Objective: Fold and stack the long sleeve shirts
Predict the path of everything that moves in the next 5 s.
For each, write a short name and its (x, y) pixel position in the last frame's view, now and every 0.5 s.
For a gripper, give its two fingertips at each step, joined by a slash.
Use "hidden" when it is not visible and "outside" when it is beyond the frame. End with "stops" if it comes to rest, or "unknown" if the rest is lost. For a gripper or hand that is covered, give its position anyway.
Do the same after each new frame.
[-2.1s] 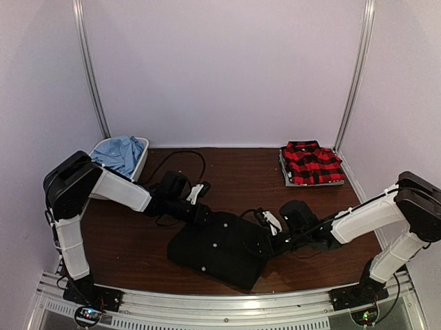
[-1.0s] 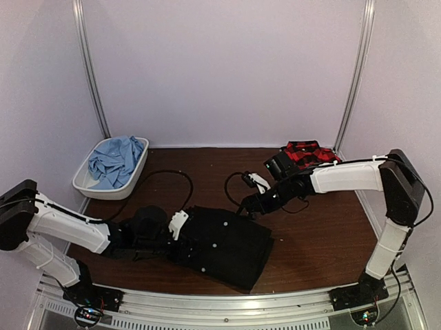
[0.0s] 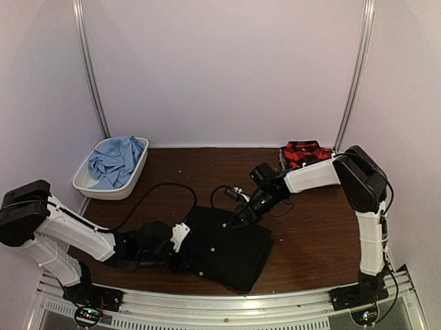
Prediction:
black button-up shirt: (221, 249) (231, 246) (280, 213) (307, 205) (274, 228) (249, 238) (249, 238) (249, 238) (249, 238) (249, 238) (246, 238)
left gripper: (196, 265)/(200, 256) (195, 264)/(199, 254) (189, 251)/(195, 236) (181, 237)/(188, 219) (171, 228)/(177, 210) (165, 223)/(171, 205) (165, 225)/(170, 207) (165, 227)/(171, 210) (175, 230)/(181, 216) (194, 237)/(198, 229) (206, 241)/(207, 234)
right gripper: (231, 229)/(227, 224) (235, 235)/(233, 232) (277, 200)/(274, 197) (291, 194)/(289, 190) (250, 236)/(248, 233) (222, 262)/(220, 258) (223, 258)/(219, 254) (223, 257)/(216, 251) (239, 244)/(231, 234) (267, 237)/(262, 225) (271, 244)/(267, 233)

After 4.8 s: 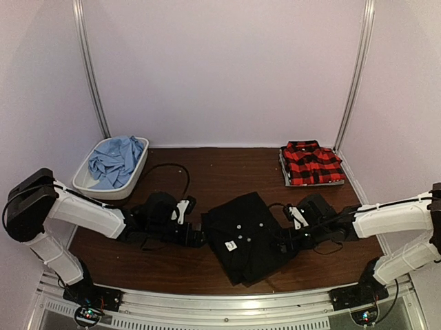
black button-up shirt: (249, 238) (241, 238) (233, 239) (225, 239) (225, 239) (231, 235) (244, 223) (234, 203) (218, 200) stops
left gripper: (206, 243)/(207, 237) (206, 237)/(207, 230) (205, 231)/(206, 224) (205, 224)/(205, 217) (193, 228)/(195, 219) (190, 227)/(192, 219) (187, 226)/(190, 219) stops
right gripper: (276, 250)/(271, 239) (265, 235)/(261, 225) (255, 221)/(251, 212) (245, 206)/(240, 199) (242, 211)/(238, 207) (250, 211)/(248, 209) (274, 204)/(272, 201) (264, 195)/(263, 191) (261, 182)/(259, 175) (295, 161)/(293, 150) (297, 171)/(296, 166)

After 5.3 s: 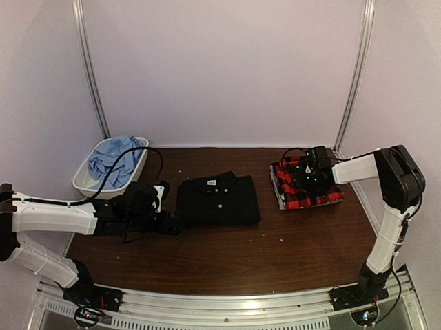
black button-up shirt: (218, 201) (218, 201) (218, 201) (219, 200) (240, 188) (260, 176) (287, 169) (310, 185) (309, 189) stops
red and black plaid shirt: (307, 182) (305, 191) stops
left gripper: (185, 227)/(189, 219) (182, 220)/(184, 213) (187, 205)/(187, 198) (192, 201)/(192, 198) (211, 188)/(211, 185) (230, 176)/(230, 173) (257, 168)/(257, 165) (285, 189)/(285, 186) (282, 198)/(283, 192) (243, 169)/(246, 161) (166, 166)/(173, 147)
right gripper: (293, 184)/(291, 179) (267, 182)/(266, 174) (246, 198)/(245, 190) (245, 193)/(245, 190) (266, 182)/(266, 178) (287, 170)/(287, 167) (310, 162)/(310, 158) (330, 172)/(330, 168) (335, 175)/(334, 164) (344, 156)/(343, 143) (349, 155)/(344, 140)

